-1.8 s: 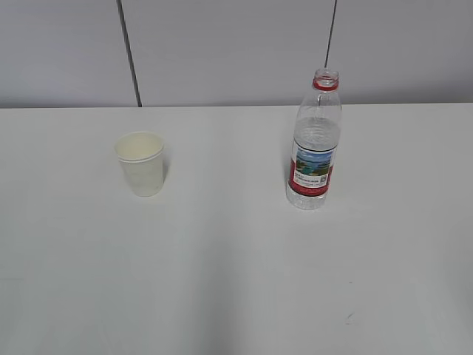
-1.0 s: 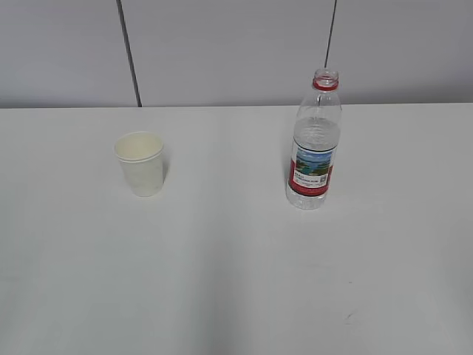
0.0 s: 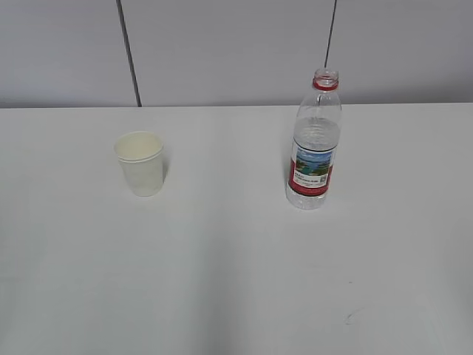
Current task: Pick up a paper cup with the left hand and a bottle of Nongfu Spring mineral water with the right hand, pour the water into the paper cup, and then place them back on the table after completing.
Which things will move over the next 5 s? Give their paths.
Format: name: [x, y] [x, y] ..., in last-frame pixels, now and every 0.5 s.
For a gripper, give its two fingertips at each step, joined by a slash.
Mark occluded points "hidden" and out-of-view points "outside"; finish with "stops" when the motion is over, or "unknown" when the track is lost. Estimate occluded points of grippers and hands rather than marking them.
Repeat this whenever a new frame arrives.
robot's left gripper: outside outside outside outside/[14, 97] [17, 129]/[33, 130] [17, 158]/[34, 159] [56, 183]/[70, 187] [54, 190]/[89, 199] [75, 168]/[110, 179] [128, 165]/[157, 175] [140, 163]/[165, 170]
robot's right gripper: outside outside outside outside outside [460, 116]/outside [417, 130]/[461, 122] [411, 123]/[454, 115] [412, 118]/[455, 110] stops

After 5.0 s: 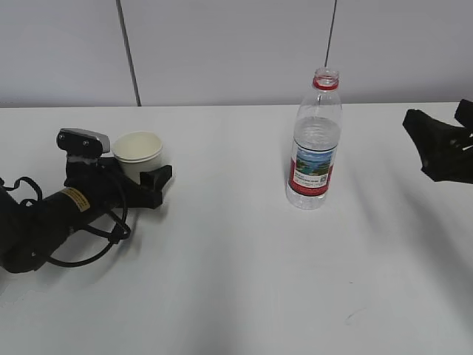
clear water bottle with red label: [315, 145] [315, 145] [315, 145] [315, 145] [315, 145] [313, 145] [305, 143] [301, 139] [302, 136] [305, 134] [306, 132]
robot's left gripper: [140, 163]/[165, 170] [144, 164]/[161, 169] [144, 164]/[161, 169] [144, 164]/[161, 169] [144, 164]/[161, 169] [144, 164]/[161, 169] [144, 164]/[162, 169] [145, 164]/[162, 169] [145, 164]/[162, 169] [145, 164]/[162, 169] [150, 166]/[166, 172]
robot's right gripper: [412, 118]/[455, 110] [412, 118]/[455, 110] [395, 137]/[435, 128] [361, 160]/[395, 148] [340, 161]/[369, 152] [324, 163]/[350, 155] [296, 164]/[321, 154] [285, 165]/[313, 155] [280, 157]/[308, 148] [284, 150]/[310, 144] [287, 147]/[309, 142]

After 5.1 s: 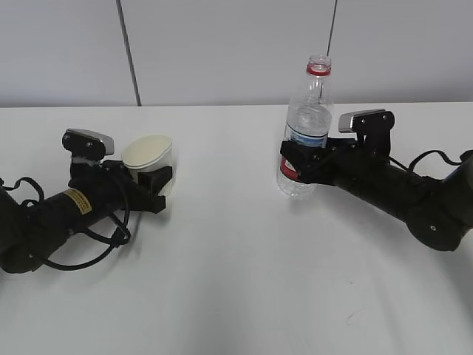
white paper cup: [151, 166] [173, 176] [198, 188] [214, 197] [219, 179] [219, 176] stops
clear water bottle with red label: [307, 132] [308, 131] [302, 136] [304, 139] [308, 134] [304, 124] [303, 118] [300, 117] [295, 108] stops
robot's left gripper: [152, 167]/[168, 173] [176, 178]/[191, 185] [207, 192]/[221, 200] [217, 198]/[231, 207] [222, 178]/[236, 189] stops
robot's right gripper: [287, 148]/[309, 143] [292, 151]/[312, 142] [286, 158]/[304, 145] [297, 160]/[313, 142] [306, 154]/[319, 133] [301, 139]/[312, 115] [305, 134]/[312, 109] [303, 131]/[308, 105] [301, 119]/[305, 92] [299, 118]/[300, 90] [304, 119]/[303, 91]

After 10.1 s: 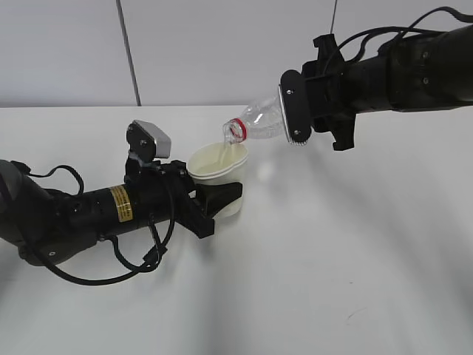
white paper cup: [220, 178] [220, 178] [217, 176] [215, 173] [212, 172] [210, 173] [194, 168] [168, 158] [144, 152] [134, 155] [133, 156]
clear water bottle with red label: [295, 110] [294, 106] [293, 99] [293, 91] [299, 83] [315, 76] [307, 95] [289, 109] [282, 106] stops
robot's left gripper: [224, 178]/[237, 189] [224, 178]/[237, 189] [220, 173]/[234, 183] [219, 173]/[233, 182] [215, 174]/[230, 183] [213, 175]/[228, 184] [197, 168]/[212, 176] [171, 159]/[186, 165] [146, 153]/[163, 159] [135, 157]/[153, 161] [134, 161]/[152, 164]
robot's right gripper: [306, 113]/[301, 86] [305, 111]/[302, 84] [303, 112]/[304, 84] [297, 110]/[308, 86] [285, 107]/[302, 89] [303, 94]/[322, 82] [296, 121]/[312, 110] [281, 133]/[294, 120] [275, 131]/[287, 117] [274, 129]/[286, 115] [274, 126]/[286, 113]

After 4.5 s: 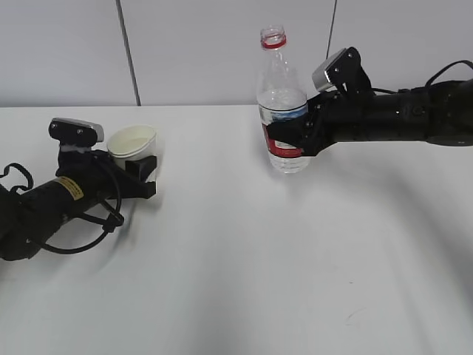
clear water bottle with red label: [282, 104] [283, 103] [283, 102] [283, 106] [282, 109] [283, 108] [283, 108] [279, 122] stops
robot's left gripper: [135, 157]/[153, 161] [134, 161]/[152, 164] [133, 161]/[153, 165] [130, 161]/[156, 167] [129, 161]/[156, 167] [118, 166]/[148, 171] [103, 186]/[135, 191] [99, 189]/[131, 195] stops
robot's right gripper: [274, 129]/[286, 115] [274, 126]/[286, 113] [274, 126]/[286, 112] [274, 128]/[286, 115] [273, 132]/[285, 120] [273, 131]/[286, 119] [274, 127]/[286, 116] [269, 145]/[281, 135] [268, 144]/[280, 135] [268, 143]/[281, 134] [264, 152]/[283, 137]

